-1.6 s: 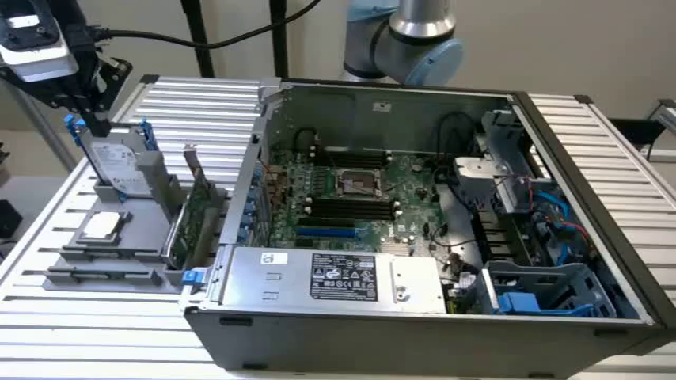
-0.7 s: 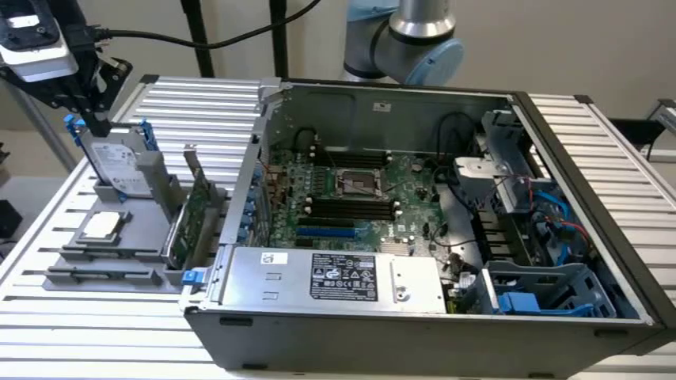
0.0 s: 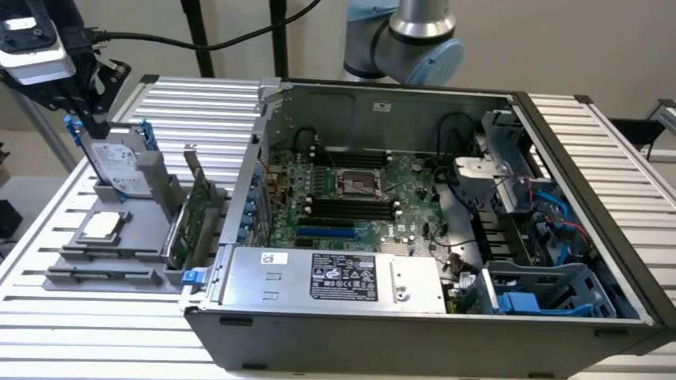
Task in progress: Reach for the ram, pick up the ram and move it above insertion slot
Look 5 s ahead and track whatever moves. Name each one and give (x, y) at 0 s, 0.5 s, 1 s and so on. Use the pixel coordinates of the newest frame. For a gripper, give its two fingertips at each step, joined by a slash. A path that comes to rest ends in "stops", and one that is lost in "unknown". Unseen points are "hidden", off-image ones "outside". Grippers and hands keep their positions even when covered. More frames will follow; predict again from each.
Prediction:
black two-finger gripper: (97, 137)/(103, 136) (87, 152)/(93, 151) (76, 166)/(82, 165) (64, 177)/(70, 176) (58, 182)/(64, 181) (56, 183)/(62, 182) stops

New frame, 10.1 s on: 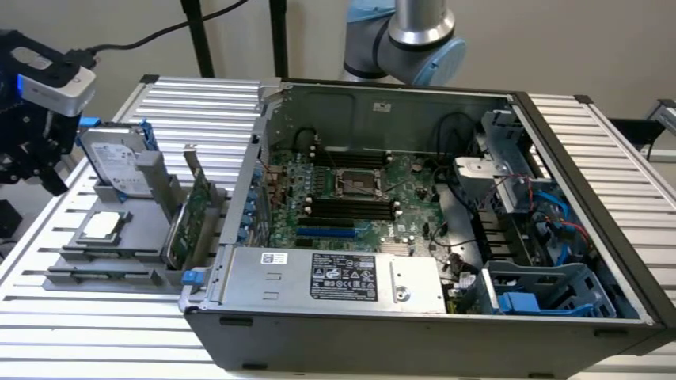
black two-finger gripper: (57, 194)/(63, 191) (58, 195)/(64, 192) (58, 195)/(65, 192) (59, 196)/(66, 192) (60, 197)/(66, 193) (60, 198)/(66, 193) (58, 203)/(69, 191) (56, 207)/(71, 190) (54, 211)/(74, 188) (58, 217)/(77, 194) (62, 223)/(80, 199)

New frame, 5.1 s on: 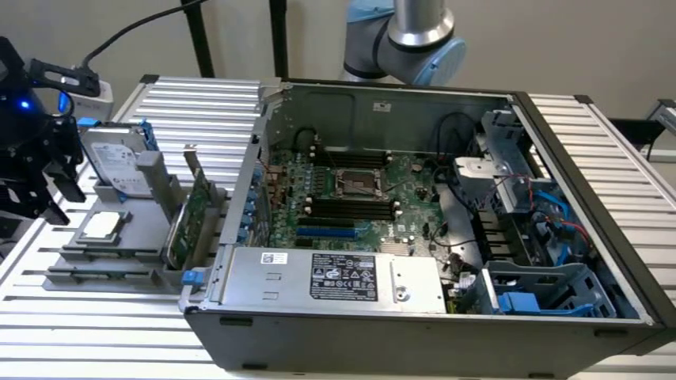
black two-finger gripper: (62, 224)/(80, 201) (66, 231)/(82, 208) (68, 237)/(85, 214) (72, 244)/(88, 220) (76, 250)/(91, 226) (79, 255)/(94, 231) (83, 260)/(96, 236) (86, 265)/(99, 242) (89, 270)/(102, 247) (93, 275)/(105, 251) (97, 278)/(108, 255)

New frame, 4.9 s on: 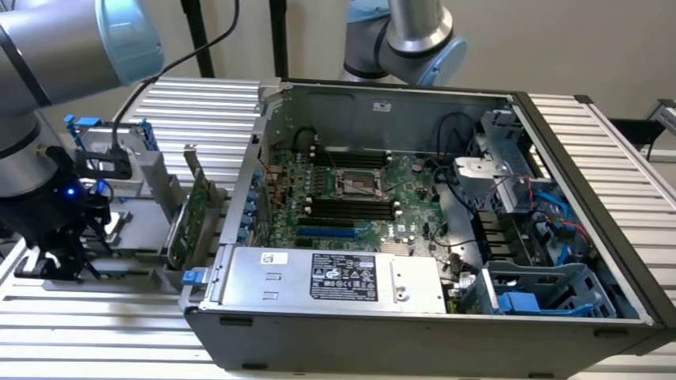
black two-finger gripper: (96, 278)/(108, 254) (99, 281)/(110, 258) (102, 283)/(112, 261) (104, 282)/(112, 264) (105, 281)/(112, 268) stops

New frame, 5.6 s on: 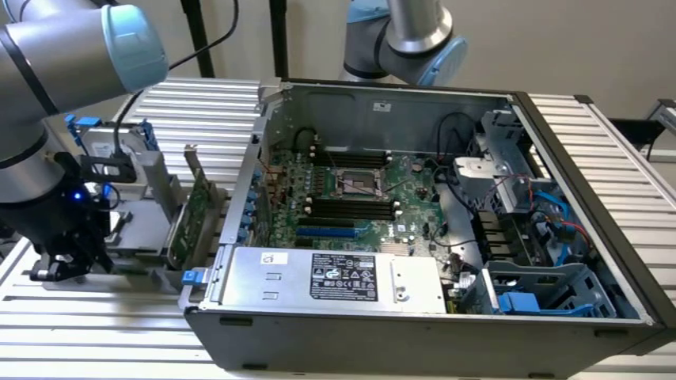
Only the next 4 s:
green RAM stick: (96, 269) (90, 261) (83, 251) (76, 240) (69, 228) (71, 218) (76, 208) (80, 199) (85, 189)
black two-finger gripper: (105, 270)/(107, 266) (99, 261)/(101, 257) (93, 251)/(95, 247) (86, 240)/(88, 236) (79, 229)/(82, 225) (82, 219)/(84, 215) (86, 210)/(88, 206) (91, 200)/(93, 196) (95, 191)/(97, 187)

